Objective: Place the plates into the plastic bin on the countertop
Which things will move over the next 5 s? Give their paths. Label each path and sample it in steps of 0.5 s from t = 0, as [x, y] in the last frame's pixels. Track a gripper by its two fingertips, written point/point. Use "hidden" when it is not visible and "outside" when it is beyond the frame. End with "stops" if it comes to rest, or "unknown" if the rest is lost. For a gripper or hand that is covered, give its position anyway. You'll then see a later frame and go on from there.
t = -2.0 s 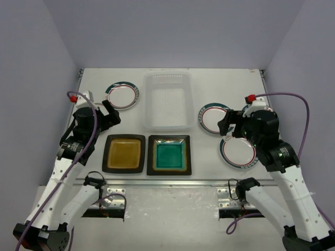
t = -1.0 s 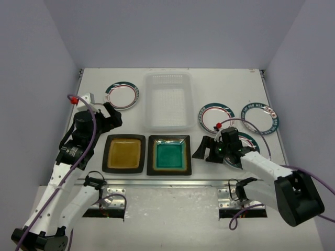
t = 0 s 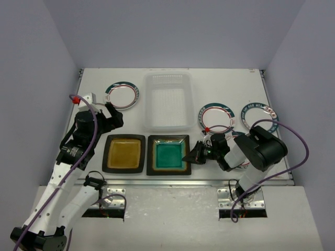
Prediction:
teal square plate: [169, 155] [173, 154] [175, 156] [174, 151] [172, 128] [170, 89] [173, 95] [169, 102] [168, 103] [169, 104] [170, 106]
robot's right gripper: [183, 160]/[183, 160] [187, 160]/[187, 160] [190, 161]/[190, 161] [190, 158]/[190, 158] [183, 127]/[183, 127] [185, 89]/[185, 89] [188, 97]/[188, 97] [181, 101]/[181, 101] [180, 102]/[181, 103] [174, 99]/[184, 102] [174, 91]/[189, 93]

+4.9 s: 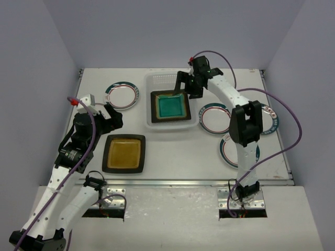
yellow square plate: [124, 154] [124, 154] [124, 154] [126, 153] [135, 154] [149, 154] [158, 154] [162, 157] [167, 159] [164, 161] [164, 162]
robot's left gripper: [101, 118]/[120, 114] [96, 124]/[115, 117] [95, 145]/[111, 135] [104, 145]/[119, 140] [123, 142]/[136, 141] [138, 141]/[140, 141] [143, 145]/[144, 145] [143, 152]/[149, 150] [150, 159]/[150, 159] stops
robot's right gripper: [174, 94]/[189, 97] [172, 92]/[188, 92] [184, 130]/[195, 126] [189, 128]/[194, 124] [190, 131]/[191, 126] [191, 131]/[192, 126] [190, 130]/[193, 125] [190, 130]/[193, 124] [190, 129]/[193, 124] stops

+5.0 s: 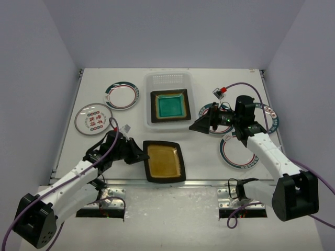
yellow square plate: [164, 162] [173, 134] [175, 110] [171, 92] [168, 95] [170, 96] [172, 99] [173, 101] [171, 101] stops
robot's left gripper: [149, 157]/[149, 157] [154, 142]/[154, 142] [154, 109]/[154, 109] [155, 88]/[155, 88] [154, 93]/[154, 93] [157, 90]/[157, 90] [159, 96]/[159, 96] [160, 97]/[163, 95] [157, 96]/[162, 94] [157, 96]/[164, 95] [155, 98]/[171, 96]
robot's right gripper: [190, 127]/[194, 122] [191, 124]/[197, 121] [208, 99]/[222, 94] [209, 103]/[224, 100] [208, 106]/[224, 103] [208, 107]/[223, 103] [207, 107]/[222, 103] [206, 108]/[221, 104] [205, 108]/[220, 104] stops

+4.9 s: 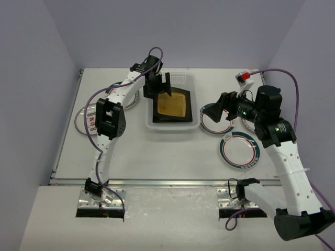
white plate with red characters: [94, 119] [94, 119] [94, 119] [94, 119] [94, 119] [93, 118] [88, 116] [83, 99] [137, 80] [176, 94] [173, 98]
robot's left gripper: [155, 97]/[171, 96] [154, 94]/[170, 93] [139, 78]/[156, 75] [84, 129]/[91, 112] [95, 142]/[96, 126] [94, 135]/[94, 130] [92, 132]/[92, 132] [79, 118]/[79, 118] [129, 67]/[129, 67] [161, 94]/[161, 94] [158, 98]/[158, 97]
robot's right gripper: [204, 110]/[218, 105] [204, 110]/[217, 105] [203, 109]/[217, 105] [200, 113]/[212, 110] [198, 116]/[209, 111] [198, 117]/[209, 111] [198, 116]/[209, 110] [198, 116]/[209, 110] [201, 113]/[214, 109] [206, 111]/[220, 107] [206, 111]/[221, 107]

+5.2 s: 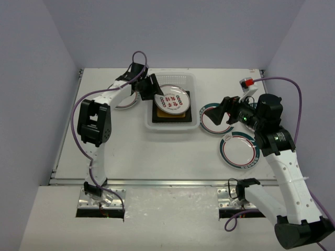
green and red rimmed round plate: [122, 95] [122, 95] [122, 95] [122, 95] [122, 95] [131, 74] [164, 97] [172, 102] stops
robot's left gripper: [154, 97]/[162, 94] [141, 87]/[157, 82] [99, 123]/[104, 108] [106, 109]/[108, 98] [112, 101]/[112, 101] [107, 84]/[107, 84] [152, 94]/[152, 94] [156, 101]/[158, 100] [151, 83]/[163, 79] [124, 97]/[141, 92] [113, 126]/[131, 124]
robot's right gripper: [206, 111]/[221, 107] [205, 111]/[219, 107] [203, 114]/[216, 109] [202, 115]/[214, 109] [202, 115]/[214, 109] [203, 114]/[215, 108] [207, 109]/[222, 106] [207, 111]/[221, 107] [204, 112]/[219, 111] [231, 129]/[247, 139] [241, 152]/[254, 167]

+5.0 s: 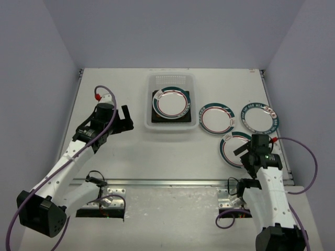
green and red rimmed round plate: [240, 150] [240, 149] [238, 143] [233, 140] [235, 137] [239, 114] [192, 102] [173, 104] [174, 101] [172, 102] [171, 102]
green and red rimmed round plate: [217, 119] [216, 118] [214, 114] [211, 110] stops
robot's right gripper: [238, 155]/[249, 170] [235, 158]/[241, 172] [236, 157]/[237, 161] [235, 156]/[235, 157] [239, 151]/[239, 151] [247, 129]/[247, 129] [198, 102]/[198, 102] [189, 104]/[189, 104] [183, 90]/[191, 95] [195, 82]/[210, 86] [224, 117]/[238, 127]

